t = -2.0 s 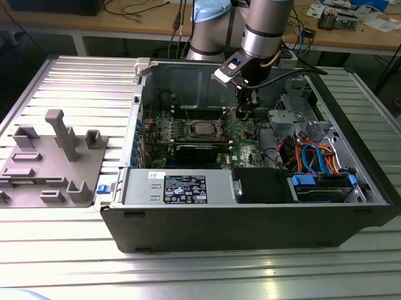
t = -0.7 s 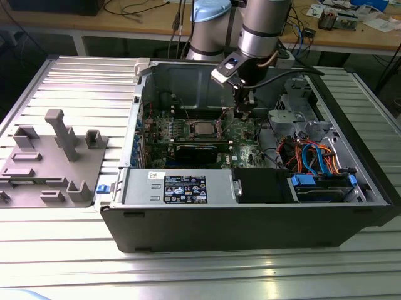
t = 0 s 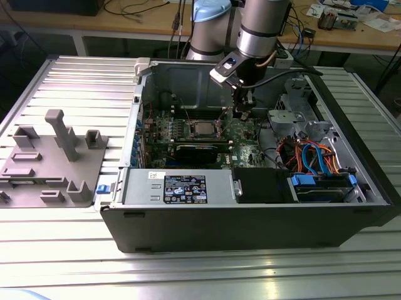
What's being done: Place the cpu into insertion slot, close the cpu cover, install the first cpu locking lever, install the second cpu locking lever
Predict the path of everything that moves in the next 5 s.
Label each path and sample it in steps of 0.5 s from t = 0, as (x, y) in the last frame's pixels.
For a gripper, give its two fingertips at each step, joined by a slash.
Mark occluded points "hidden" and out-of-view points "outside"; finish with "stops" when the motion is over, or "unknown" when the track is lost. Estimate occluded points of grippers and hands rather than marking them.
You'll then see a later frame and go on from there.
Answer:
metal CPU socket cover: (226, 120) (224, 120) (223, 119) (223, 119) (222, 119) (222, 119) (221, 119) (214, 123) (205, 128) stops
gripper: (236, 116)/(236, 116) (234, 116)/(234, 116) (233, 116)/(233, 116) (232, 116)/(231, 116) (231, 116)/(231, 116) (230, 116)/(230, 116) (228, 116)/(228, 116) (225, 116)/(225, 116) (223, 117)/(223, 117) (221, 118)/(221, 118) (218, 119)/(218, 119)

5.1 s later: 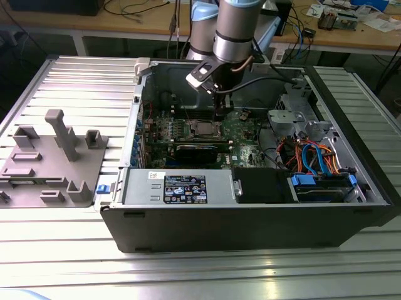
gripper: (217, 119)/(217, 119) (215, 120)/(215, 120) (212, 120)/(212, 120) (209, 122)/(209, 121) (205, 123)/(205, 123) (201, 124)/(201, 124) (199, 126)/(199, 125) (198, 127)/(198, 126) (198, 127)/(198, 127) (201, 127)/(201, 127) (203, 126)/(203, 126)

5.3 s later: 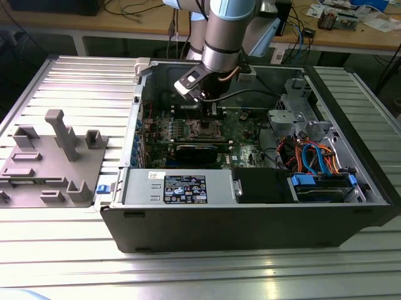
gripper: (204, 125)/(204, 125) (206, 125)/(206, 124) (208, 125)/(208, 124) (211, 125)/(211, 125) (213, 124)/(213, 124) (214, 121)/(214, 120) (214, 117)/(214, 116) stops

